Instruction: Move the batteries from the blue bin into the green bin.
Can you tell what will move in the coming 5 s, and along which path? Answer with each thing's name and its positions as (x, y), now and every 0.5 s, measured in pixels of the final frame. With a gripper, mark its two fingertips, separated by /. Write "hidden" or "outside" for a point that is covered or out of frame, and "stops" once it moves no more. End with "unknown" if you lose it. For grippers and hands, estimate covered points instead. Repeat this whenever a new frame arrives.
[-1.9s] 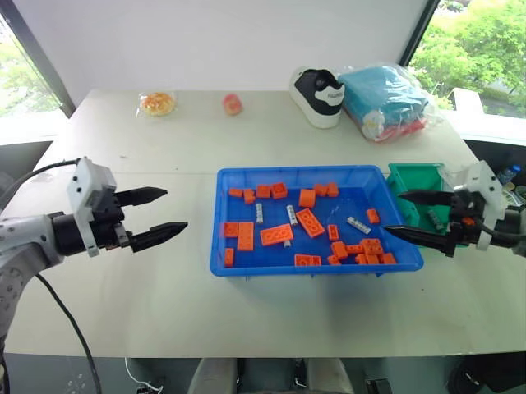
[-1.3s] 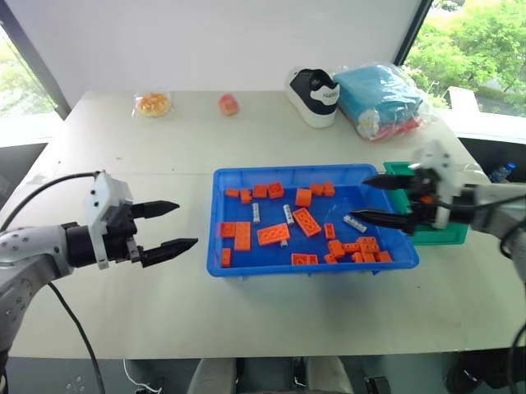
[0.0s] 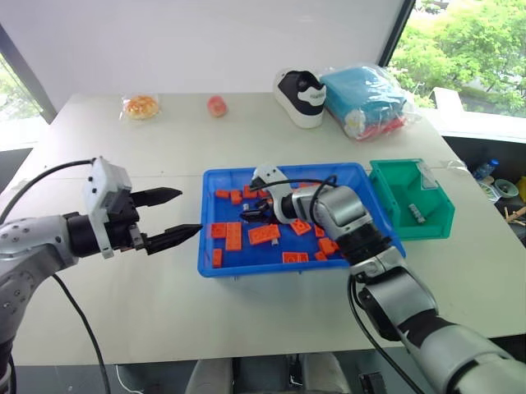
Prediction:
gray battery: (247, 213) (264, 196) (383, 175) hidden hidden (416, 214) (415, 214) (413, 213) (411, 213) hidden hidden
gray battery: (274, 236) (276, 236) (272, 236) (273, 236) (274, 236) (275, 236) (274, 236) (273, 237) (272, 238) (329, 226) (329, 223)
long orange brick: (264, 234) (266, 233) (263, 233) (263, 233) (264, 233) (265, 233) (264, 234) (262, 235) (261, 236) (261, 243) (261, 249)
small orange brick: (319, 230) (322, 230) (318, 229) (319, 229) (320, 229) (321, 229) hidden hidden hidden (362, 231) (362, 230)
left gripper: (182, 192)/(203, 226) (187, 187)/(206, 221) (202, 187)/(220, 221) (207, 187)/(224, 221) (207, 189)/(225, 223) (205, 198)/(224, 234) (208, 203)/(226, 242) (212, 208)/(226, 249) (216, 213)/(226, 256) (216, 211)/(228, 252) (217, 203)/(228, 244)
right gripper: (244, 210)/(239, 216) (263, 192)/(259, 197) (382, 172)/(377, 177) (366, 153)/(350, 167) (286, 192)/(284, 224) (256, 215)/(263, 249) (254, 220)/(262, 250) (255, 218)/(261, 251) (255, 217)/(260, 253) (263, 206)/(265, 215) (302, 199)/(300, 209)

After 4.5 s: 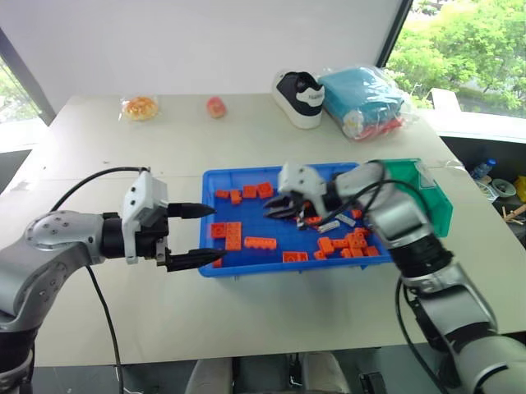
gray battery: hidden (280, 212) (281, 212) (291, 209) (342, 193) (393, 178) (408, 195) (413, 210) hidden hidden (413, 210)
gray battery: (329, 226) (329, 223) hidden hidden hidden (328, 222) (329, 222) (330, 223) (329, 223) (328, 223) (389, 176)
left gripper: (216, 211)/(228, 252) (217, 203)/(228, 244) (219, 204)/(230, 245) (222, 207)/(232, 248) (224, 206)/(234, 246) (226, 205)/(236, 245) (228, 204)/(238, 244) stops
right gripper: (263, 206)/(265, 215) (302, 199)/(300, 209) (290, 202)/(281, 221) (294, 201)/(281, 223) (344, 187)/(333, 202) (394, 172)/(384, 180) (373, 168)/(364, 186) (339, 177)/(334, 202) (331, 199)/(325, 215) (324, 220)/(316, 227) (386, 171)/(381, 176)

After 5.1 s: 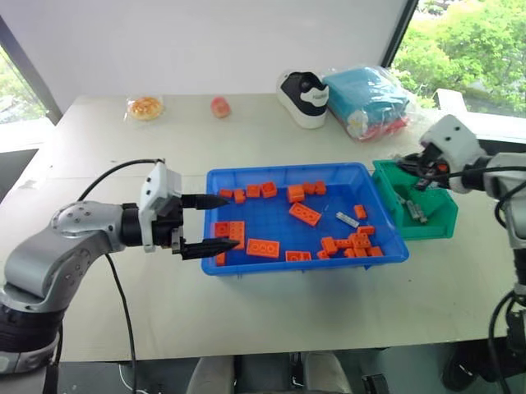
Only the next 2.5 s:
gray battery: (404, 164) hidden (404, 190) stops
gray battery: (348, 220) (348, 220) (348, 220) (356, 220) (400, 223) (407, 222)
right gripper: (402, 158)/(396, 163) (378, 171)/(366, 187) (354, 192)/(340, 214) (350, 198)/(339, 215) (387, 156)/(381, 164) (411, 159)/(398, 180)

